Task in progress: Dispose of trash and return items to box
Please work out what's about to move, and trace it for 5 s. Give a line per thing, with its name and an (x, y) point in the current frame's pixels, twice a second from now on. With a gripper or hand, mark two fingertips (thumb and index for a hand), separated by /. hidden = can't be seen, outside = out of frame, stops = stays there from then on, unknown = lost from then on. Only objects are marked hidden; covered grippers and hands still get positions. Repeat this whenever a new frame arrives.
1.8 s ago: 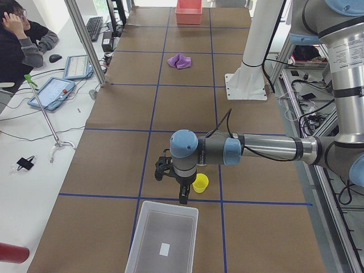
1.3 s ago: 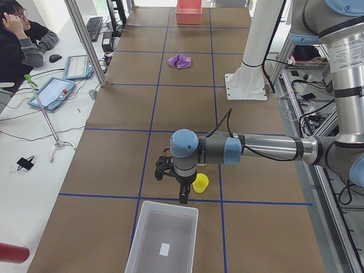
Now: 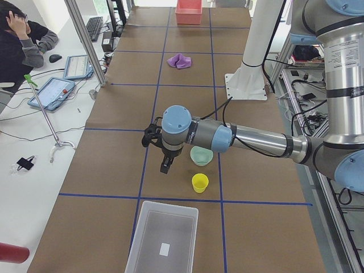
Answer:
yellow cup: (200, 183) (200, 183) (200, 183) (200, 183) (200, 183) (201, 182) (201, 180) (204, 178) (191, 188) (169, 205) (157, 231)
seated person's hand: (7, 19)/(10, 11) (11, 19)/(15, 11) (14, 19)/(19, 10) (14, 20)/(18, 12) (13, 22)/(16, 14) (12, 23)/(14, 14) (12, 23)/(13, 14) (13, 23)/(14, 14) (14, 23)/(14, 14) (14, 25)/(12, 14) (10, 27)/(9, 15)
robot's left gripper: (166, 169)/(174, 151) (176, 173)/(182, 154) (189, 179)/(193, 162) (193, 183)/(197, 167) (195, 182)/(199, 166) (199, 180)/(202, 169) (202, 175)/(202, 174) (206, 171)/(206, 170) (194, 170)/(194, 169) (170, 179)/(171, 178) (160, 227)/(160, 226)

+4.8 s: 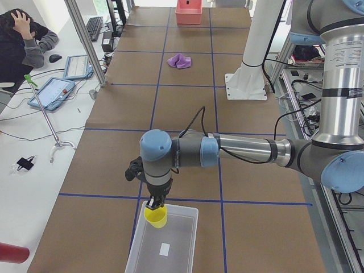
yellow cup: (156, 216) (159, 255) (161, 271) (163, 268) (163, 265) stops
seated person's hand: (14, 27)/(11, 13) (5, 28)/(4, 19) (13, 24)/(16, 18) (20, 21)/(28, 14) (15, 21)/(23, 11) (12, 21)/(18, 13) (9, 21)/(13, 15) (11, 22)/(14, 17) (15, 23)/(18, 17) (12, 24)/(15, 14) (16, 23)/(19, 14)
robot's left gripper: (161, 206)/(162, 205) (162, 256)/(163, 255) (166, 268)/(166, 267) (166, 261)/(167, 260) (162, 260)/(167, 251) (148, 239)/(160, 219) (163, 191)/(170, 172) (174, 161)/(180, 145) (184, 159)/(190, 145) (188, 168)/(194, 154) (192, 165)/(197, 156)

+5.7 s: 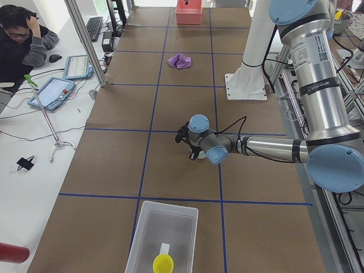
pale green bowl: (203, 148) (197, 158) (181, 180) (163, 204) hidden hidden hidden hidden (158, 228) stops
seated person's hand: (27, 20)/(31, 16) (30, 21)/(32, 16) (32, 21)/(32, 15) (32, 22)/(32, 16) (31, 23)/(33, 17) (30, 25)/(33, 19) (27, 25)/(29, 17) (23, 24)/(22, 14) (19, 24)/(16, 11) (13, 24)/(10, 11) (11, 24)/(8, 11)
robot's left gripper: (196, 157)/(196, 156) (192, 162)/(192, 161) (178, 185)/(178, 185) (150, 218)/(150, 218) (148, 238)/(148, 237) (153, 241)/(154, 241) (150, 239)/(153, 235) (136, 232)/(148, 213) (145, 207)/(152, 186) (170, 195)/(171, 174) (174, 187)/(176, 167)
robot's right gripper: (187, 7)/(185, 3) (187, 7)/(185, 3) (187, 8)/(185, 3) (187, 8)/(185, 3) (186, 7)/(185, 3) (186, 8)/(184, 3) (186, 7)/(184, 3) (185, 7)/(183, 3) (185, 7)/(183, 3) (184, 7)/(182, 3) (178, 13)/(178, 9)

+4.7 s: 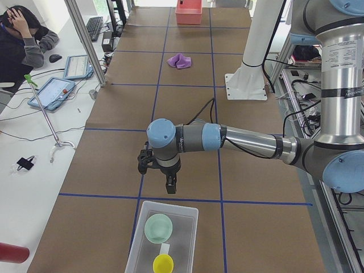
purple cloth: (179, 61) (179, 61) (179, 61) (179, 61) (179, 61) (179, 61) (177, 56) (174, 49) (173, 29) (176, 18) (180, 9)
seated person's hand: (11, 24)/(7, 11) (11, 23)/(8, 12) (11, 24)/(9, 15) (10, 24)/(10, 18) (12, 25)/(13, 19) (13, 25)/(17, 19) (18, 24)/(22, 18) (24, 22)/(26, 16) (28, 21)/(28, 15) (24, 21)/(24, 15) (18, 21)/(18, 15)
robot's left gripper: (173, 191)/(175, 170) (174, 186)/(176, 166) (174, 184)/(176, 164) (173, 182)/(175, 162) (172, 180)/(175, 161) (173, 180)/(175, 161) (173, 181)/(176, 161) (175, 183)/(178, 163) (179, 186)/(180, 166) (187, 194)/(189, 173) (188, 194)/(190, 174)
robot's right gripper: (182, 7)/(181, 3) (177, 18)/(178, 14) (176, 38)/(178, 33) (181, 52)/(183, 46) (181, 58)/(182, 52) (181, 59)/(182, 56) (179, 56)/(179, 56) (175, 44)/(175, 43) (174, 24)/(174, 24) (177, 3)/(177, 3) outside

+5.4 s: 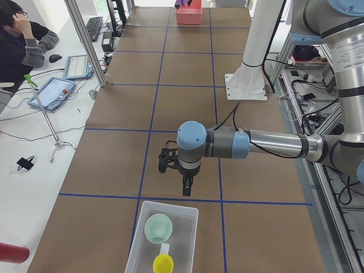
purple cloth: (183, 2) (190, 6) (190, 9) stops
seated person's hand: (14, 22)/(14, 15) (9, 24)/(8, 15) (8, 24)/(7, 14) (8, 24)/(6, 13) (7, 24)/(4, 13) (5, 24)/(3, 12) (4, 23)/(2, 12) (3, 23)/(1, 12) (2, 24)/(1, 13) (1, 24)/(1, 15) (1, 25)/(1, 17)
robot's right gripper: outside (190, 1)/(190, 1) (190, 3)/(189, 1) (183, 4)/outside (181, 6)/(182, 1) (185, 5)/(184, 0) (189, 5)/outside stops

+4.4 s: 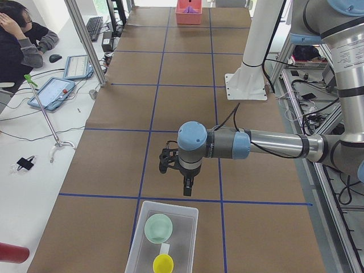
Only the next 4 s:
seated person's hand: (1, 24)/(1, 14) (1, 25)/(1, 16) (3, 27)/(5, 19) (4, 28)/(9, 23) (9, 29)/(15, 24) (16, 29)/(21, 26) (17, 28)/(21, 24) (17, 28)/(21, 22) (17, 27)/(20, 21)

